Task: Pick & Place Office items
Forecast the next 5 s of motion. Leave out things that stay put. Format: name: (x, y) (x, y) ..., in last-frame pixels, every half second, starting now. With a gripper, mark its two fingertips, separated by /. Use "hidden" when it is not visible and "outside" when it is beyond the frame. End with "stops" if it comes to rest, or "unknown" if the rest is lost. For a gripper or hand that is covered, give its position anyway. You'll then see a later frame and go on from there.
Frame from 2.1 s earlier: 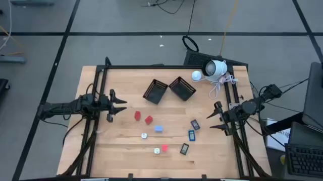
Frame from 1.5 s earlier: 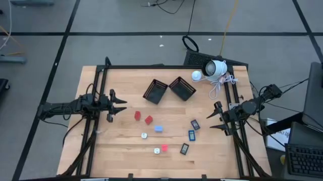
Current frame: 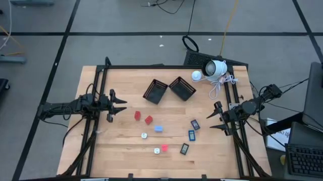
robot's left gripper: (127, 103)/(127, 108) (127, 103)/(127, 108) (127, 102)/(126, 107) (123, 98)/(122, 103) (121, 93)/(120, 97) (131, 100)/(131, 107) (135, 106)/(140, 112) (132, 111)/(139, 114) stops

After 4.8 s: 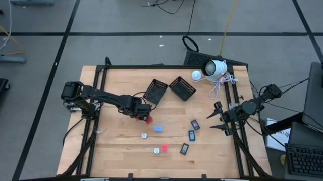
red block: (137, 116) (137, 116) (137, 115) (137, 115) (137, 115) hidden hidden hidden hidden (153, 91) (169, 117)
robot's left gripper: (131, 113)/(140, 116) (131, 113)/(140, 116) (132, 113)/(139, 115) (134, 114)/(137, 115) (134, 113)/(137, 114) (139, 99)/(142, 101) (140, 84)/(143, 85) (139, 82)/(143, 84) (140, 83)/(143, 85) (158, 87)/(160, 90) (169, 113)/(167, 117)

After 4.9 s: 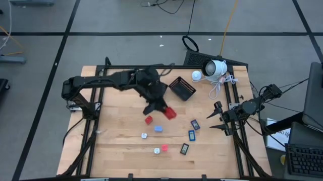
red block: (170, 113) (168, 132) (167, 146) (173, 141) (179, 107) (174, 85) (167, 78) (162, 75) hidden hidden hidden
robot's left gripper: (168, 109)/(167, 112) (173, 130)/(169, 134) (164, 142)/(159, 146) (171, 137)/(166, 141) (178, 95)/(180, 100) (171, 83)/(173, 87) (161, 78)/(164, 80) (156, 67)/(159, 69) (154, 75)/(157, 77) (152, 81)/(155, 82) (153, 83)/(155, 84)

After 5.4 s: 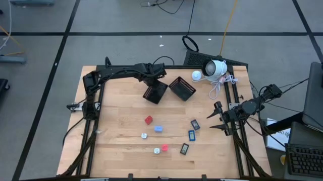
robot's left gripper: (153, 84)/(155, 86) (152, 85)/(155, 87) (152, 85)/(155, 87) (152, 86)/(155, 88) (152, 86)/(156, 89) (152, 86)/(156, 89) (153, 79)/(155, 82) (169, 78)/(171, 83) (181, 104)/(180, 112) (183, 110)/(182, 117) (185, 101)/(186, 108)

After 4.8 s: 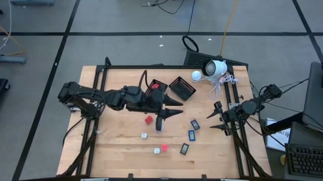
robot's left gripper: (183, 104)/(183, 110) (188, 94)/(190, 100) (189, 90)/(191, 94) (187, 82)/(190, 85) (186, 77)/(189, 80) (186, 76)/(189, 79) (186, 76)/(189, 79) (186, 76)/(189, 79) (186, 76)/(189, 79) (184, 76)/(188, 80) (179, 87)/(185, 96)

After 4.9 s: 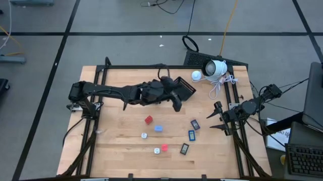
robot's left gripper: (183, 85)/(189, 93) (156, 104)/(161, 111) (145, 111)/(151, 116) (141, 113)/(148, 119) (142, 115)/(148, 121) (143, 116)/(148, 122) (147, 117)/(152, 123) (147, 117)/(150, 123) (147, 116)/(149, 119) (149, 111)/(152, 114) (155, 90)/(158, 93)

